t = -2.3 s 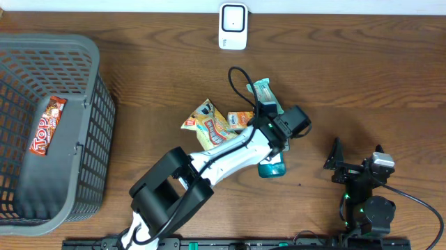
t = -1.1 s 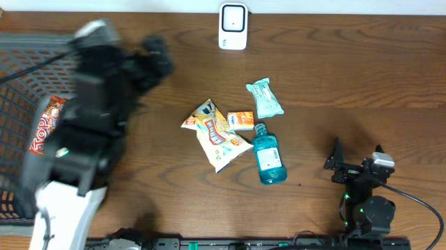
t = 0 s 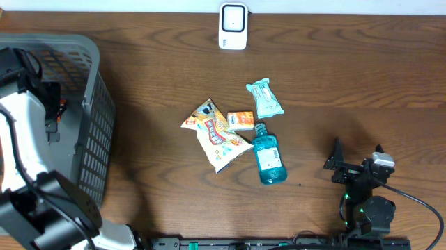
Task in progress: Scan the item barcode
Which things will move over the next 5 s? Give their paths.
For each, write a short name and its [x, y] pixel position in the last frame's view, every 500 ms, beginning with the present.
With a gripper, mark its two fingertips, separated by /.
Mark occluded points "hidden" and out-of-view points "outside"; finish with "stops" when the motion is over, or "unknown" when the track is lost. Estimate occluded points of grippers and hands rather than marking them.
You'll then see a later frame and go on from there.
red candy bar: [47, 126] [47, 126] [47, 126] [50, 136] [52, 147] [58, 154] [49, 136] [95, 106] [254, 101] [289, 126] [292, 140]
robot's left gripper: [48, 127]/[49, 93] [50, 133]/[43, 101] [56, 146]/[41, 120] [63, 154]/[63, 153] [60, 159]/[46, 131] [66, 153]/[59, 136] [56, 142]/[56, 141] [59, 84]/[58, 82] [255, 83]/[256, 82] [294, 126]/[299, 127] [255, 89]/[291, 96]

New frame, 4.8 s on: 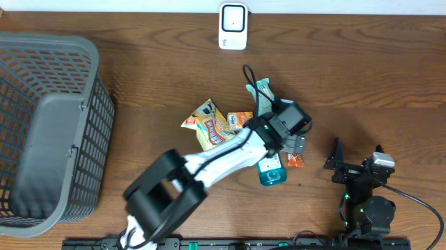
robot's left gripper: [272, 128]/[303, 134] outside outside/[46, 8] outside outside outside [3, 199]/[51, 201] [65, 146]/[110, 141] [91, 139]/[130, 134] [121, 134]/[162, 145] [125, 137]/[163, 144]
robot's right gripper: [339, 138]/[376, 145] [339, 138]/[376, 145] [339, 138]/[376, 145] [339, 138]/[376, 145] [339, 138]/[376, 145] [335, 138]/[372, 144] [324, 139]/[346, 143] [302, 153]/[323, 153] [271, 147]/[289, 148] [269, 144]/[286, 147] [258, 144]/[278, 145]

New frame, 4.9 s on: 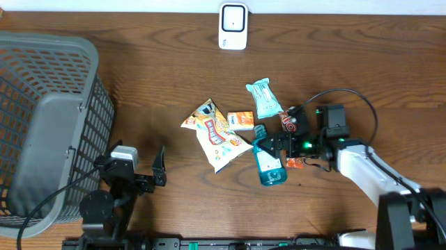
teal mouthwash bottle: [268, 158] [268, 158] [256, 160] [277, 146] [275, 145] [273, 144] [272, 144] [272, 144] [272, 144] [272, 143] [267, 143]
robot's right gripper: [259, 143]/[278, 143] [255, 144]/[270, 145] [254, 151]/[260, 150] [273, 136]/[281, 135] [264, 140]/[274, 136] [257, 132]/[280, 124] [286, 125]/[328, 126] [266, 147]/[300, 146] [260, 153]/[293, 150] [270, 157]/[277, 156] [265, 154]/[274, 150]

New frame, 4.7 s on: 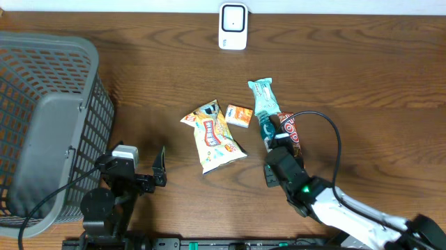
teal mouthwash bottle: [272, 142] [263, 144] [255, 145] [246, 146] [241, 97] [232, 45] [230, 6] hidden hidden hidden hidden
robot's right gripper: [270, 159]/[278, 157] [257, 158]/[265, 153] [251, 181]/[256, 173] [254, 166]/[260, 156] [250, 119]/[259, 113] [245, 50]/[252, 43] [241, 11]/[246, 5] [270, 10]/[274, 1] [413, 54]/[424, 50] outside outside

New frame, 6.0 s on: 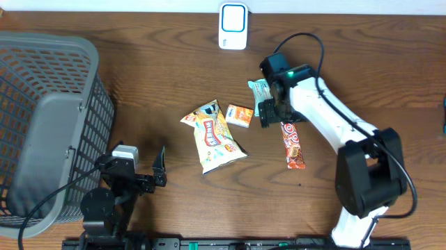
red candy bar: [292, 140] [292, 140] [283, 143] [245, 154] [243, 150] [251, 140] [254, 131] [255, 132] [256, 136] stops
robot's right gripper: [269, 122]/[297, 119] [280, 139]/[299, 138] [289, 139]/[289, 139] [238, 149]/[238, 149] [235, 143]/[235, 143] [251, 130]/[251, 130] [241, 133]/[241, 133] [251, 124]/[251, 124] [244, 140]/[268, 129] [244, 131]/[265, 120] [252, 121]/[252, 121]

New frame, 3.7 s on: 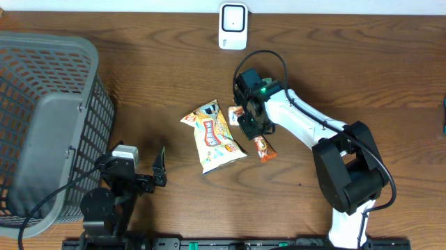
red candy bar: [256, 135] [256, 136] [256, 136] [256, 137] [255, 138] [254, 140] [254, 142] [255, 144] [260, 145] [265, 147] [262, 149]
robot's right gripper: [252, 131]/[254, 130] [241, 134]/[270, 120] [254, 126]/[254, 126] [250, 122]/[250, 122] [255, 131]/[255, 131] [246, 120]/[246, 120] [257, 136]/[257, 136] [252, 133]/[252, 133] [243, 141]/[243, 141] [253, 133]/[253, 133] [250, 137]/[274, 125]

